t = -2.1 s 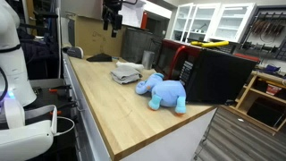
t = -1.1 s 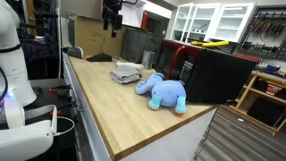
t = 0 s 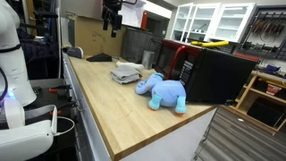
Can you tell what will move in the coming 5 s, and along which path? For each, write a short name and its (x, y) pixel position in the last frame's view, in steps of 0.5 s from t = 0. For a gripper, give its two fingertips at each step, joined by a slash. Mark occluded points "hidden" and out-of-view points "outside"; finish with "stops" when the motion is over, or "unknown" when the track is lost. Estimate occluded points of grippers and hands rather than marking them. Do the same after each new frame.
grey towel: (126, 74) (126, 74) (126, 74) (126, 74) (126, 75) (125, 76) (121, 77) (110, 79) stops
gripper: (114, 37)/(106, 31) (109, 46)/(101, 40) (111, 55)/(103, 50) (115, 65)/(108, 60) (123, 71)/(116, 67) (124, 76)/(120, 74) (117, 77)/(115, 76) (104, 77)/(102, 76) (111, 66)/(105, 63) (114, 64)/(106, 60) (113, 73)/(105, 68)

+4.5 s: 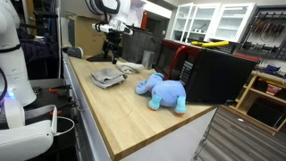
grey towel: (108, 78) (108, 78) (108, 78) (108, 78) (108, 78) (108, 78) (107, 78) (106, 77) (103, 75) (100, 73) (99, 72)
gripper: (114, 64)/(106, 60) (113, 73)/(105, 68) (117, 77)/(108, 71) (118, 81)/(109, 75) (110, 80)/(103, 73) (108, 80)/(106, 76) (109, 73)/(108, 73) (100, 65)/(100, 65) (98, 50)/(98, 50) (91, 44)/(88, 43) (101, 42)/(93, 37)

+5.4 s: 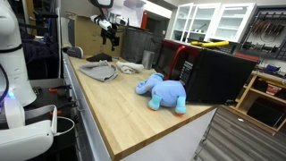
grey towel: (99, 72) (99, 72) (99, 72) (99, 72) (99, 72) (100, 72) (104, 72) (112, 73) (114, 74) stops
gripper: (113, 51)/(105, 45) (118, 60)/(110, 55) (121, 68)/(113, 63) (114, 79)/(106, 72) (110, 81)/(106, 78) (110, 75)/(110, 75) (118, 71)/(118, 71) (129, 72)/(129, 72) (137, 69)/(133, 67) (129, 61)/(121, 56) (114, 59)/(110, 55)

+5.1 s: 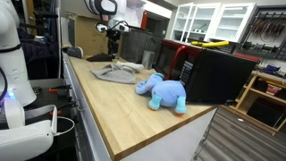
grey towel: (114, 74) (114, 74) (114, 74) (114, 74) (114, 74) (112, 74) (106, 72) (98, 67) stops
gripper: (113, 59)/(110, 55) (109, 60)/(109, 57) (108, 63)/(110, 60) (110, 68)/(112, 65) (114, 67)/(114, 66) (110, 66)/(110, 66) (102, 61)/(102, 61) (94, 53)/(94, 53) (89, 51)/(86, 50) (99, 45)/(91, 41) (105, 50)/(99, 45)

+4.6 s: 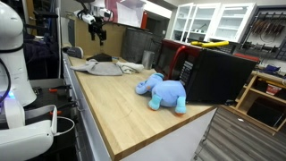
gripper: (102, 45)/(94, 40) (104, 52)/(99, 47) (102, 57)/(98, 52) (100, 64)/(99, 59) (96, 63)/(97, 59) (95, 63)/(95, 61) (96, 61)/(95, 61) (97, 64)/(96, 60) (98, 65)/(97, 63) (99, 63)/(99, 63) (102, 53)/(102, 52)

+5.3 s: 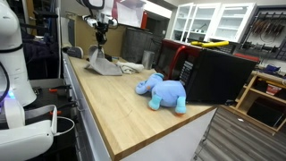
grey towel: (102, 63) (95, 62) (93, 65) (93, 65) (93, 65) (93, 65) (94, 65) (96, 64) (98, 64) stops
gripper: (100, 49)/(100, 49) (90, 46)/(89, 45) (97, 46)/(92, 43) (107, 55)/(100, 49) (108, 63)/(102, 57) (112, 67)/(107, 63) (113, 69)/(111, 67) (116, 63)/(115, 62) (119, 60)/(118, 59) (122, 57)/(118, 54) (114, 52)/(108, 48)

